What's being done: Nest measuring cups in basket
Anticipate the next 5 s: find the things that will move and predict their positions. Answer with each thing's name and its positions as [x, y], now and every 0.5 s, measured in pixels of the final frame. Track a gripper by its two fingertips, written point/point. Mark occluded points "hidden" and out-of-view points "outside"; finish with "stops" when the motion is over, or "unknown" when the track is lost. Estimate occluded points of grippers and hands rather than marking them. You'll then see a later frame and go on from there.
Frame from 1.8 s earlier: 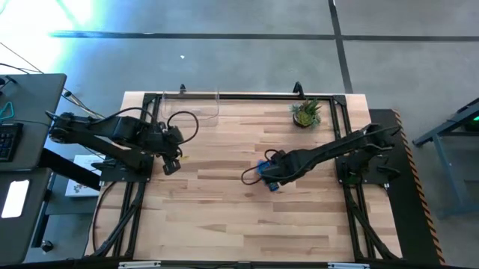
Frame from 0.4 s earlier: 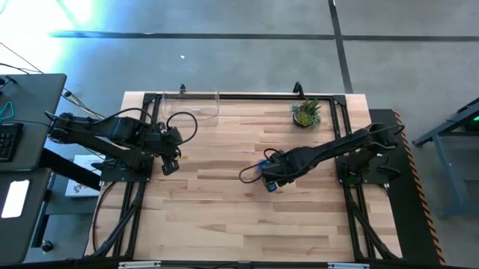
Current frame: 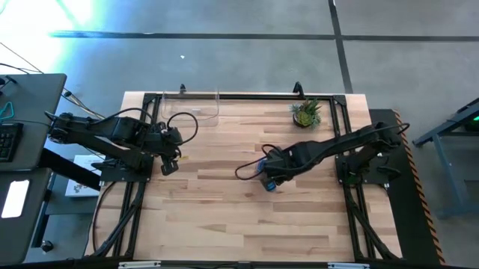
robot's right gripper: [276, 177]/[280, 175] [274, 162]/[285, 155] [267, 171]/[280, 165] [267, 180]/[280, 175] [264, 183]/[277, 177] [264, 183]/[276, 177] [265, 183]/[275, 178] [267, 182]/[273, 179] [267, 183]/[273, 180] [261, 181]/[268, 179] [262, 179]/[268, 177]

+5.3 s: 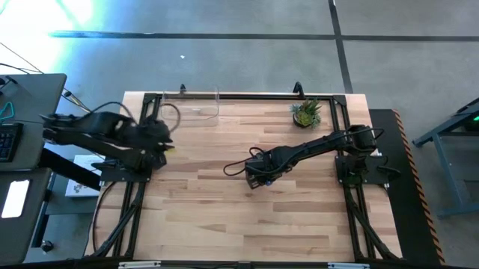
nested measuring cups with blue top cup: [261, 170] [260, 168] [257, 164] [253, 160] [252, 158] [251, 157] [251, 157] [250, 156] [249, 155] [248, 153] [246, 150]
robot's left gripper: [173, 142]/[174, 147] [172, 136]/[173, 139] [175, 141]/[175, 143] [180, 144]/[180, 146] [185, 148]/[185, 149] stops
robot's right gripper: [262, 179]/[268, 177] [262, 178]/[267, 175] [260, 174]/[265, 171] [256, 167]/[260, 164] [255, 163]/[259, 160] [254, 163]/[259, 160] [254, 163]/[259, 160] [254, 165]/[259, 162] [252, 162]/[256, 159] stops

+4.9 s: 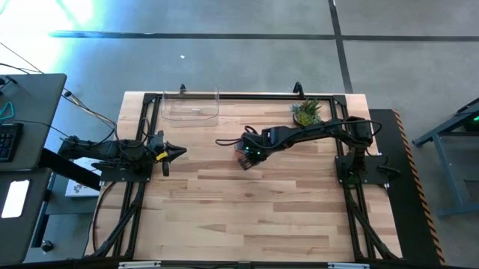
nested measuring cups with blue top cup: [246, 152] [243, 143] [239, 135] [234, 132] [228, 134] [223, 135] [219, 143] [217, 152] [216, 157] stops
robot's right gripper: [250, 161]/[254, 158] [246, 156]/[251, 153] [243, 147]/[248, 143] [242, 138]/[246, 134] [240, 127]/[243, 122] [233, 139]/[235, 134] [225, 155]/[228, 149] [223, 164]/[225, 158] [224, 167]/[227, 161] [221, 168]/[227, 158] [219, 152]/[226, 140]

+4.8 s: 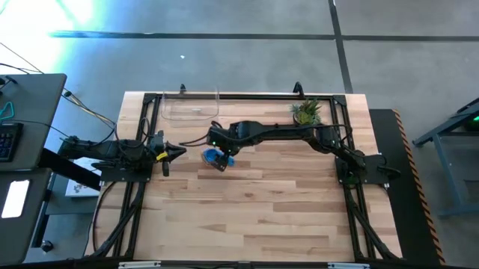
robot's right gripper: [219, 160]/[226, 149] [228, 138]/[235, 126] [271, 137]/[277, 125] [297, 145]/[301, 134] [302, 149]/[305, 138] [301, 155]/[303, 143] [302, 161]/[301, 150] stops

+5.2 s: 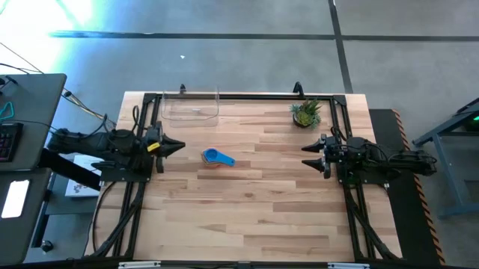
robot's left gripper: [186, 145]/[186, 146] [202, 151]/[202, 152] [217, 150]/[217, 150] [225, 152]/[225, 153] [226, 151]/[225, 159] [225, 153]/[223, 164] [224, 156]/[223, 167] [224, 155]/[222, 166] [219, 152]/[218, 163] [209, 153]/[208, 164] [206, 158]/[205, 169]

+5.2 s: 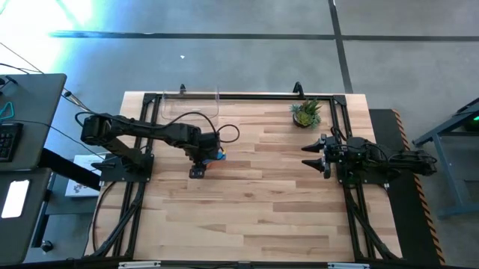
nested measuring cups with blue top cup: [208, 158] [208, 158] [207, 158] [207, 158] [207, 158] [206, 158] [205, 158] [202, 158] [199, 158] stops
robot's left gripper: [206, 159]/[205, 169] [211, 150]/[210, 161] [216, 144]/[216, 156] [216, 149]/[216, 162] [215, 152]/[215, 165] [215, 152]/[215, 165] [216, 155]/[216, 162] [216, 156]/[216, 162] [214, 156]/[214, 162] [212, 156]/[211, 162] [211, 159]/[210, 165]

